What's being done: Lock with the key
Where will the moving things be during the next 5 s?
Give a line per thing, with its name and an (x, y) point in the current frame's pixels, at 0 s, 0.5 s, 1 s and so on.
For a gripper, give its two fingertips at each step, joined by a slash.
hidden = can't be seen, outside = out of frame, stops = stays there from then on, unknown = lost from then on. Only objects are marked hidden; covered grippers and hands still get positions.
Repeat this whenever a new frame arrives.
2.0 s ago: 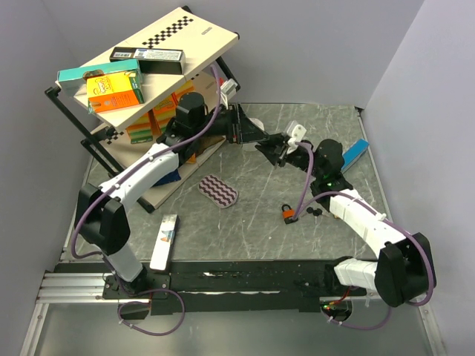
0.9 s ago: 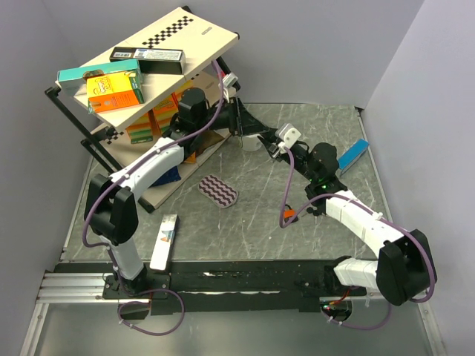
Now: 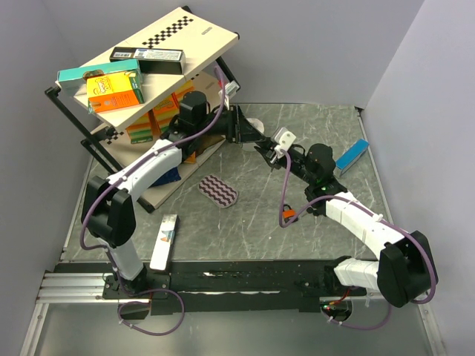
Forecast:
black padlock: (262, 139) (261, 141) (261, 141) (260, 147) (256, 145) (259, 148) (260, 151) (260, 152) (259, 153) (256, 155) (255, 157)
bunch of black-headed keys: (271, 159) (270, 160) (269, 160) (268, 164) (269, 166) (270, 168) (270, 169) (269, 169) (267, 168) stops
robot's left gripper: (261, 137)/(266, 138) (260, 140)/(266, 141) (260, 140)/(266, 141) (258, 144)/(266, 145) (251, 148)/(261, 148) (257, 150)/(265, 151) (258, 154)/(265, 154) (259, 154)/(265, 154) (259, 154)/(265, 154) (250, 153)/(256, 153) (249, 155)/(255, 155)
robot's right gripper: (255, 145)/(261, 137) (253, 147)/(259, 139) (252, 146)/(257, 138) (252, 149)/(257, 141) (254, 153)/(259, 145) (253, 154)/(258, 146) (253, 155)/(258, 147) (252, 155)/(257, 146) (252, 155)/(257, 147) (259, 166)/(269, 147) (262, 167)/(266, 156)

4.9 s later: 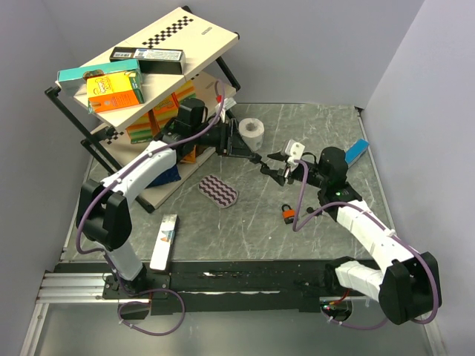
black padlock: (255, 157) (255, 157) (254, 157) (245, 150) (240, 159) (242, 180) (241, 203) (241, 210) (244, 219) stops
bunch of black-headed keys: (264, 168) (263, 167) (261, 168) (267, 178) (271, 200) (269, 211) (269, 212) (272, 219) stops
robot's left gripper: (249, 156)/(255, 155) (250, 155)/(255, 155) (249, 152)/(254, 151) (241, 144)/(246, 143) (237, 152)/(243, 152) (236, 174)/(244, 177) (237, 197)/(245, 204) (237, 206)/(246, 211) (240, 216)/(250, 220) (237, 224)/(248, 228) (239, 223)/(252, 225)
robot's right gripper: (261, 168)/(267, 155) (260, 166)/(263, 159) (260, 164)/(260, 164) (268, 174)/(268, 174) (273, 202)/(273, 202) (269, 207)/(269, 207) (268, 207)/(268, 207) (265, 211)/(273, 210) (266, 194)/(283, 195) (271, 184)/(287, 187) (275, 184)/(291, 187)

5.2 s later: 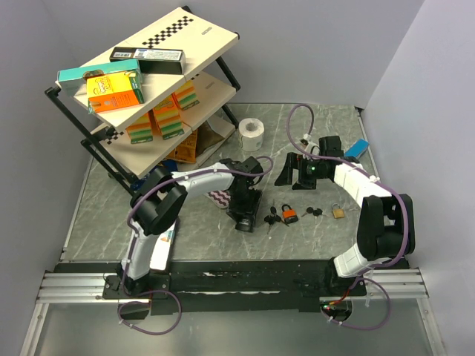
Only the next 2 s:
robot's left gripper: (239, 222)/(252, 224) (239, 222)/(253, 224) (240, 218)/(257, 220) (240, 200)/(260, 204) (240, 142)/(261, 151)
robot's right gripper: (276, 183)/(292, 187) (276, 183)/(293, 187) (275, 183)/(292, 187) (276, 178)/(292, 181) (284, 163)/(302, 158)

